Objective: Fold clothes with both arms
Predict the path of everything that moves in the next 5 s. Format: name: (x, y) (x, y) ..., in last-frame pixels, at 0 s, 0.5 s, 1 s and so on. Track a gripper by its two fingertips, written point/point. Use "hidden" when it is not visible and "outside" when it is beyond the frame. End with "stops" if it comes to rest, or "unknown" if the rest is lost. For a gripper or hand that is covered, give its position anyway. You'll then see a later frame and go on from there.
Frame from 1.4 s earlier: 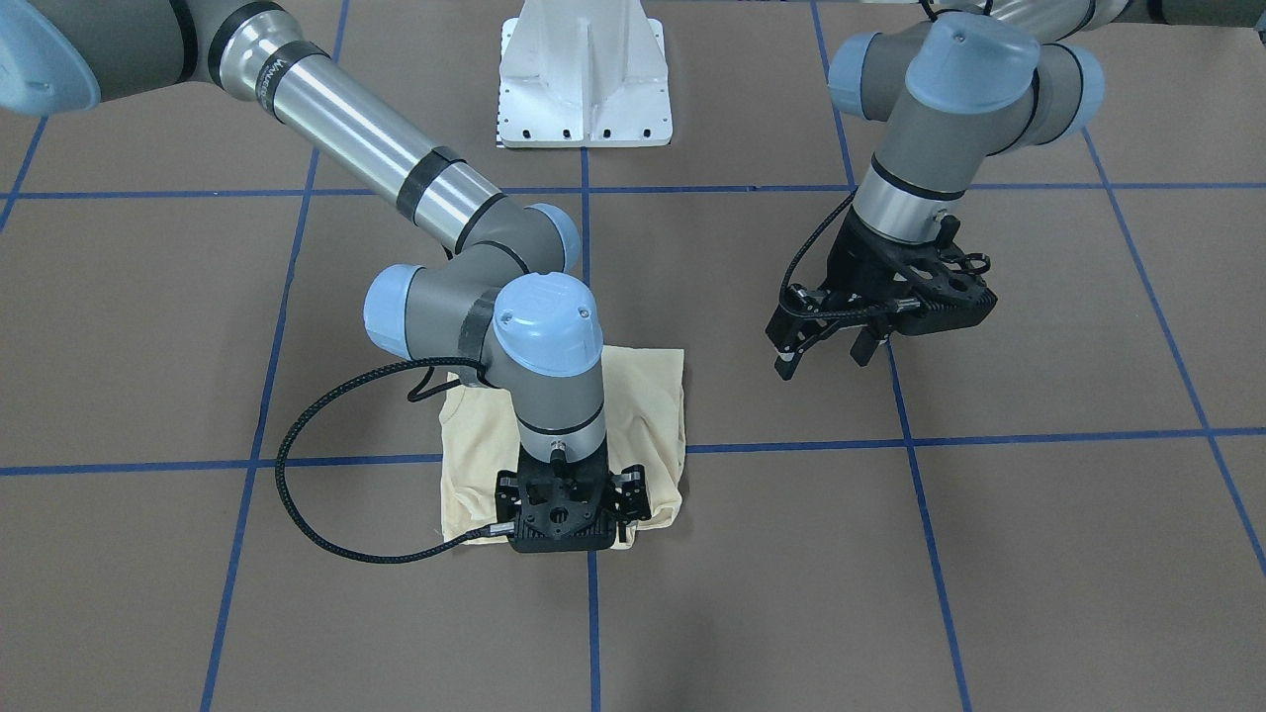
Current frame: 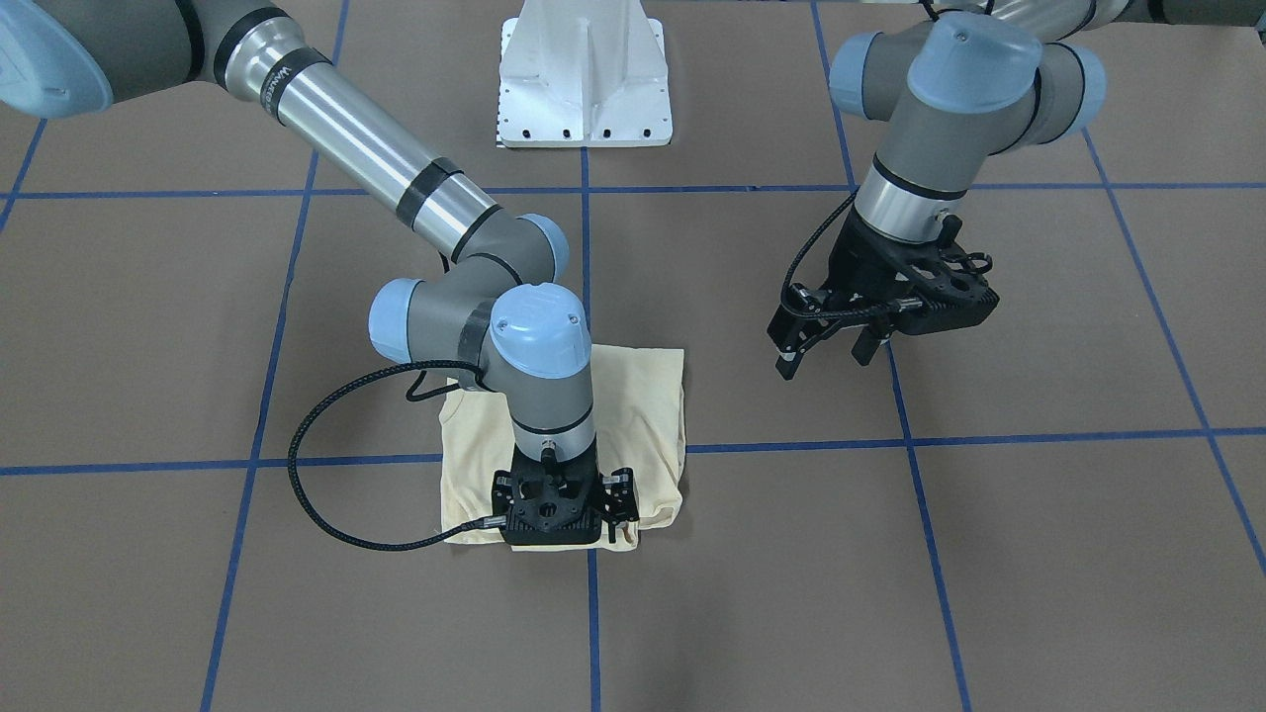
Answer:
robot's left gripper: (855, 362)/(786, 374) (860, 359)/(789, 368) (923, 339)/(853, 345) (1065, 339)/(986, 341) outside/(1181, 347) outside/(1242, 345) outside/(1259, 352) outside outside outside outside
robot's right gripper: (610, 538)/(534, 540) (569, 558)/(486, 562) (399, 520)/(307, 524) (164, 480)/(59, 493) outside outside outside outside outside outside outside

